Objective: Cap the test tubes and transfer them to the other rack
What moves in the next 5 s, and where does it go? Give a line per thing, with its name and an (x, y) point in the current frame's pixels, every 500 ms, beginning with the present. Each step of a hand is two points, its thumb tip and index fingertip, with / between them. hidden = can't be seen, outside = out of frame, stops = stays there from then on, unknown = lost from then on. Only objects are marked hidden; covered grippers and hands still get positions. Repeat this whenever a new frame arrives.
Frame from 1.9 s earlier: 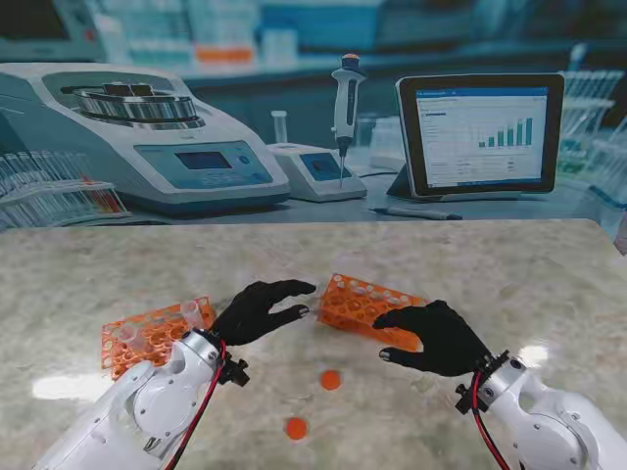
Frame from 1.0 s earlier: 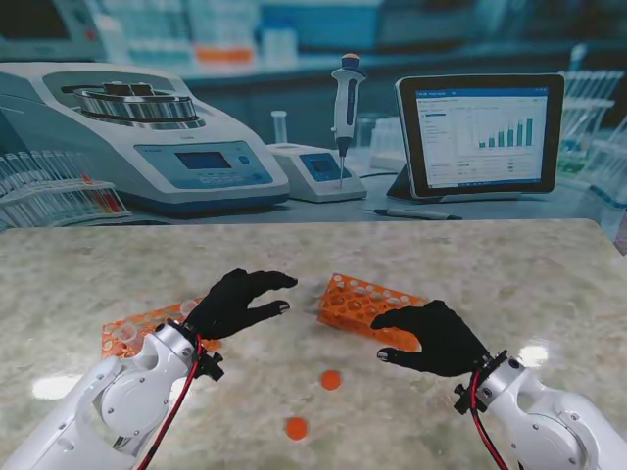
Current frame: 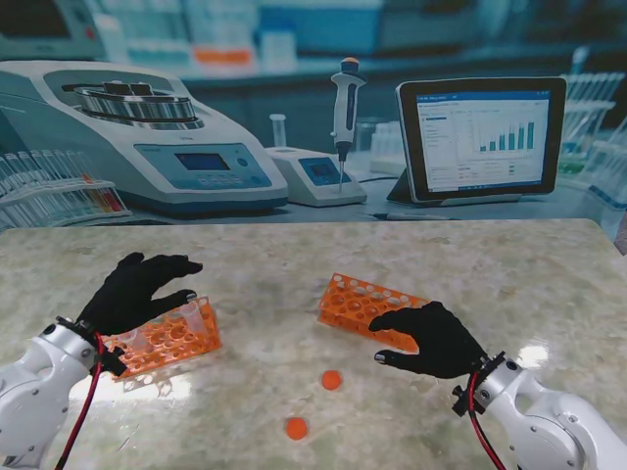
left: (195, 295)/(202, 267) (159, 311)/(164, 281) (134, 331)/(138, 299) (128, 346)/(129, 314) (131, 353)/(131, 322) (139, 351)/(138, 321) (148, 351)/(146, 319) (154, 353)/(152, 321) (157, 353)/(156, 321) (160, 350)/(162, 322) (159, 351)/(163, 325)

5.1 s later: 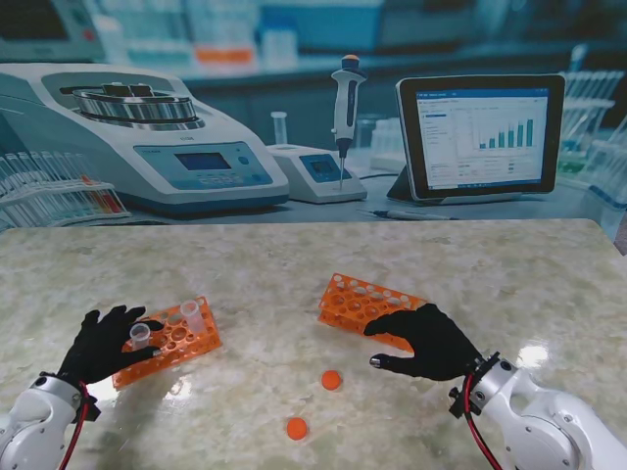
clear test tube: (143, 343) (142, 342) (140, 342) (138, 341) (136, 339) (134, 337) (132, 334) (130, 331) stops
orange test tube rack: (161, 343) (161, 342) (161, 341) (160, 340) (160, 340) (160, 339) (160, 337) (159, 332) (154, 330) (153, 334) (152, 335)
left: (159, 352)/(163, 326) (158, 351)/(161, 327) (156, 350)/(160, 328) (155, 349)/(158, 328) (153, 348)/(157, 327) (151, 346)/(154, 326) (151, 342)/(153, 321) (149, 338)/(152, 317) (148, 334)/(151, 314) (148, 339)/(150, 319) (146, 338)/(147, 318)

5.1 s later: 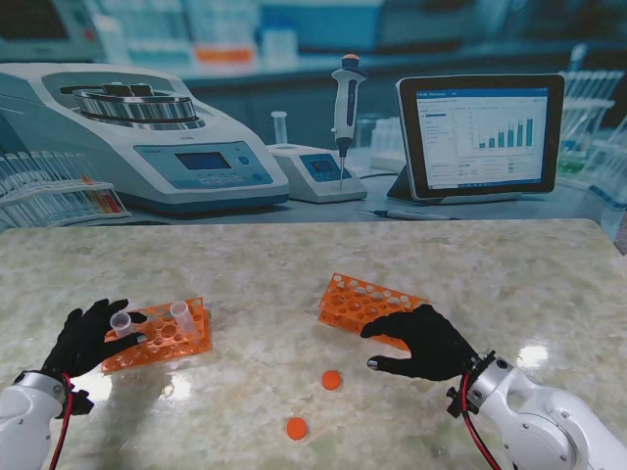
clear test tube: (126, 331) (124, 329) (124, 326) (127, 322) (149, 313) (170, 304) (200, 294) (232, 287) (254, 282) (259, 284) (265, 286)
left: (145, 338)/(146, 318) (143, 336)/(145, 316) (143, 332)/(146, 311) (147, 327)/(150, 307) (170, 318)/(172, 301) (194, 310)/(194, 296) (224, 302)/(222, 290) (257, 297)/(255, 287) (279, 294)/(275, 284) (286, 297)/(281, 284) (293, 300)/(287, 285)

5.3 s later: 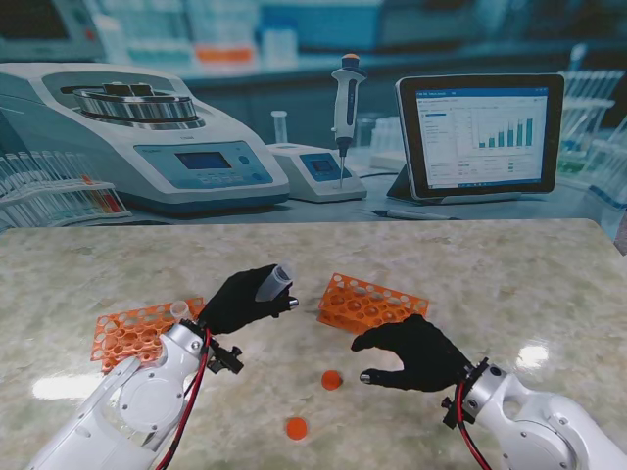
clear test tube: (268, 288) (271, 293) (273, 296) (275, 299) stops
left: (297, 302)/(290, 285) (298, 306)/(289, 288) (300, 310)/(292, 293) (302, 314)/(295, 298) (303, 316)/(296, 300) stops
right: (361, 377)/(353, 348) (350, 390)/(343, 359) (344, 401)/(333, 370) (339, 410)/(322, 381) (332, 412)/(313, 388) (329, 411)/(309, 389) (329, 409)/(309, 388) (331, 406)/(312, 387) (333, 403)/(315, 388) stops

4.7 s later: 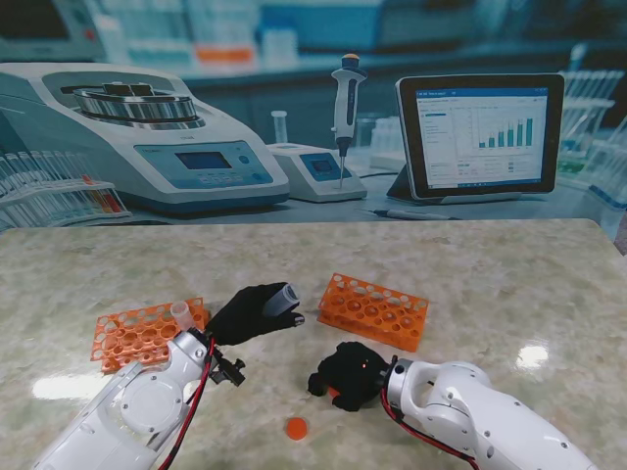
right: (334, 401)/(316, 393) (333, 400)/(315, 391) (336, 405)/(317, 384) (343, 406)/(324, 382) (343, 404)/(324, 382) (343, 398)/(324, 382) (341, 394)/(323, 382) (339, 393)/(321, 383) (337, 393)/(319, 385) (337, 393)/(320, 388) (338, 395)/(323, 391)

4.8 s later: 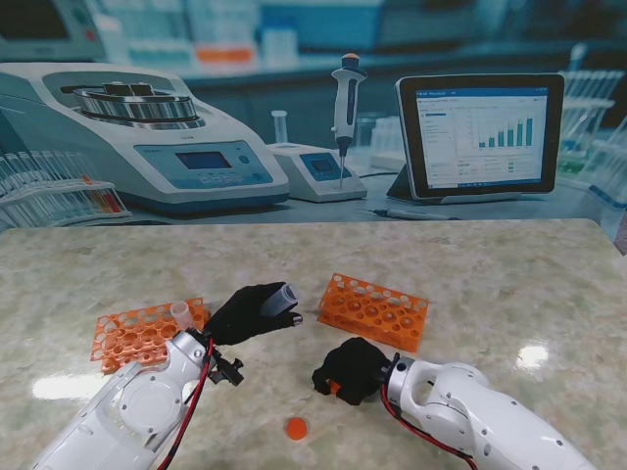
orange tube cap: (334, 385) (334, 386) (334, 383) (334, 381) (336, 375) (337, 370) (339, 363) (342, 355) (346, 347) (352, 337) (357, 331)
right: (338, 395)/(322, 391) (339, 395)/(324, 392) (338, 391)/(324, 389) (339, 389)/(324, 388) (340, 384)/(326, 382) (341, 379)/(327, 377) (342, 372)/(328, 370) (344, 364)/(330, 361) (347, 355)/(333, 353) (351, 345)/(337, 343) (355, 338)/(341, 336)

